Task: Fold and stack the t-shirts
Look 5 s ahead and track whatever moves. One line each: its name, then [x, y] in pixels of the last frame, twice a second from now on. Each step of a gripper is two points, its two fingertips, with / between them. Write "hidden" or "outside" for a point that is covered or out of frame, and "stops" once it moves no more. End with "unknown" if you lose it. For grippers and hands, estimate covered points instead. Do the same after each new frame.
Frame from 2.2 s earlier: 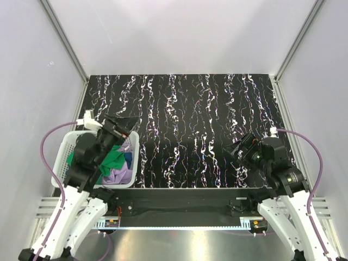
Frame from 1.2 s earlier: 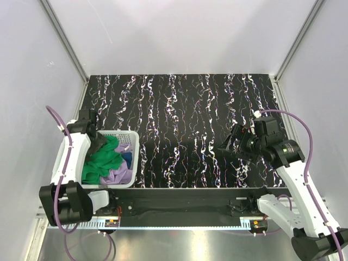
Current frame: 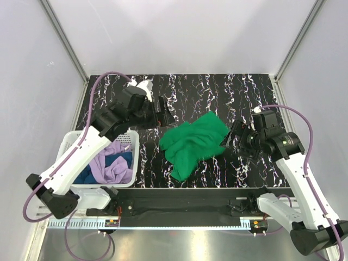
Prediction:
green t-shirt: [194, 144] [197, 144] [197, 144] [197, 144] [193, 141] [188, 138] [178, 123] [177, 123] [185, 131] [194, 141] [194, 141]
robot's left gripper: [155, 123]/[173, 120] [150, 141]/[161, 140] [167, 136]/[181, 136] [172, 132]/[184, 130] [179, 124]/[179, 124] [179, 101]/[179, 101] [171, 85]/[171, 85] [145, 54]/[145, 54] [229, 109]/[243, 109] [162, 116]/[172, 117] [148, 148]/[160, 148]
robot's right gripper: [220, 144]/[236, 153] [198, 147]/[211, 153] [208, 144]/[223, 150] [214, 146]/[227, 154] [224, 139]/[226, 140] [204, 125]/[219, 128] [191, 117]/[203, 117] [209, 123]/[225, 128] [234, 132]/[252, 141] [212, 136]/[227, 145] [193, 121]/[202, 133]

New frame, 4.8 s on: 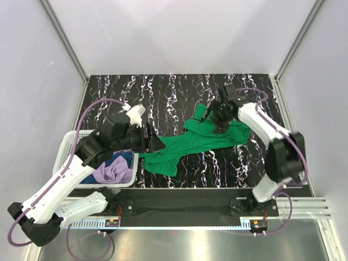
green t-shirt: [194, 141] [194, 141] [194, 141] [194, 141] [200, 142] [205, 143] [209, 143] stops
robot's left gripper: [154, 145]/[165, 145] [143, 152]/[155, 152] [146, 152]/[159, 152] [158, 143]/[171, 144] [155, 142]/[168, 144] [156, 146]/[170, 145] [156, 150]/[164, 148] [151, 154]/[161, 153] [156, 153]/[157, 153] [157, 147]/[157, 147] [158, 148]/[158, 148]
robot's right gripper: [199, 123]/[211, 133] [193, 119]/[199, 130] [217, 128]/[218, 128] [215, 124]/[219, 127] [244, 141]/[246, 143] [236, 121]/[246, 127] [217, 124]/[227, 129] [216, 130]/[227, 135] [215, 125]/[225, 130] [203, 121]/[210, 123] [200, 130]/[207, 128]

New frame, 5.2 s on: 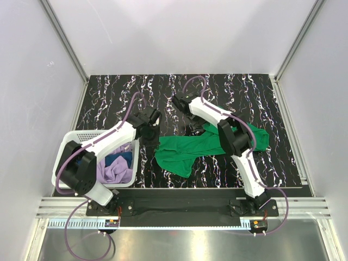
green t-shirt: [210, 143] [210, 143] [210, 143] [209, 137] [203, 113] [217, 127] [231, 142] [208, 123] [209, 82] [210, 110] [209, 132]
robot's left gripper: [158, 148]/[158, 148] [156, 148]/[156, 148] [156, 149]/[156, 149] [155, 135]/[155, 135] [135, 93]/[135, 93] [128, 82]/[128, 82] [105, 89]/[105, 89] [118, 66]/[118, 66] [83, 56]/[83, 56] [111, 65]/[111, 65] [144, 91]/[144, 91]
robot's right gripper: [202, 128]/[209, 125] [202, 130]/[208, 126] [207, 127]/[207, 127] [229, 103]/[229, 103] [291, 65]/[291, 65] [347, 43]/[347, 43] outside [314, 39]/[314, 39] outside outside [272, 75]/[272, 75]

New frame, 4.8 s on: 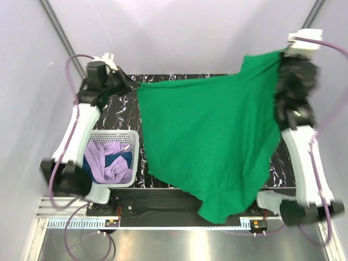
green t-shirt: [211, 135] [206, 126] [204, 124] [204, 126] [204, 129] [203, 132] stops
robot's left gripper: [139, 85]/[139, 85] [151, 91]/[151, 91] [150, 86]/[150, 86] [150, 89]/[150, 89] [149, 99]/[149, 99] [148, 103]/[148, 103] [148, 107]/[148, 107] [147, 108]/[147, 108] [144, 111]/[147, 108] [141, 96]/[146, 92] [155, 101]/[157, 98]
robot's right gripper: [297, 48]/[297, 48] [267, 81]/[267, 81] [259, 76]/[259, 76] [261, 86]/[261, 86] [259, 108]/[259, 108] [257, 116]/[257, 116] [258, 116]/[258, 116] [256, 119]/[256, 119] [253, 122]/[257, 124] [250, 106]/[256, 111] [249, 102]/[257, 110]

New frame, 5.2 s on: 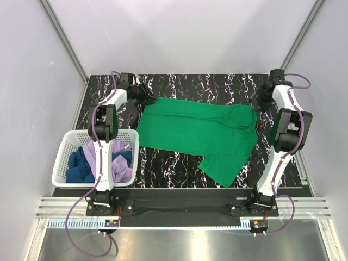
green t-shirt: [203, 133] [203, 133] [203, 133] [203, 133] [203, 134] [203, 134] [203, 134] [202, 135] [201, 135] [205, 133] [212, 128]
robot's left gripper: [155, 102]/[158, 99] [155, 103]/[158, 100] [156, 103]/[158, 100] [155, 104]/[157, 101] [153, 105]/[157, 101] [153, 104]/[157, 100] [157, 106]/[161, 102] [157, 106]/[162, 101] [157, 106]/[162, 101] [156, 109]/[161, 104] [156, 110]/[161, 105]
robot's right gripper: [249, 102]/[257, 110] [250, 107]/[255, 113] [252, 112]/[252, 112] [252, 118]/[252, 118] [254, 111]/[262, 118] [234, 109]/[246, 115] [237, 119]/[243, 123] [231, 132]/[236, 136] [236, 122]/[242, 126] [245, 117]/[251, 121] [249, 112]/[259, 117]

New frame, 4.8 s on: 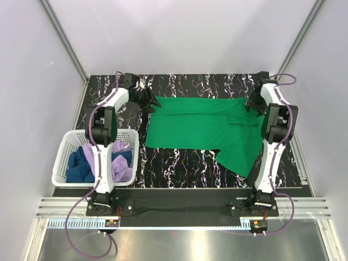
green t-shirt: [212, 128] [212, 128] [211, 128] [209, 124] stops
robot's left gripper: [156, 111]/[161, 106] [157, 106]/[162, 101] [158, 109]/[163, 105] [152, 106]/[161, 98] [150, 103]/[160, 97] [154, 127]/[166, 124] [145, 133]/[158, 130] [146, 141]/[157, 137] [144, 143]/[155, 140] [145, 146]/[152, 143] [148, 146]/[149, 145]
robot's right gripper: [248, 110]/[257, 116] [253, 117]/[261, 121] [256, 119]/[259, 121] [254, 112]/[267, 120] [248, 150]/[254, 156] [242, 163]/[248, 171] [248, 164]/[248, 164] [251, 160]/[251, 160] [259, 155]/[259, 155] stops

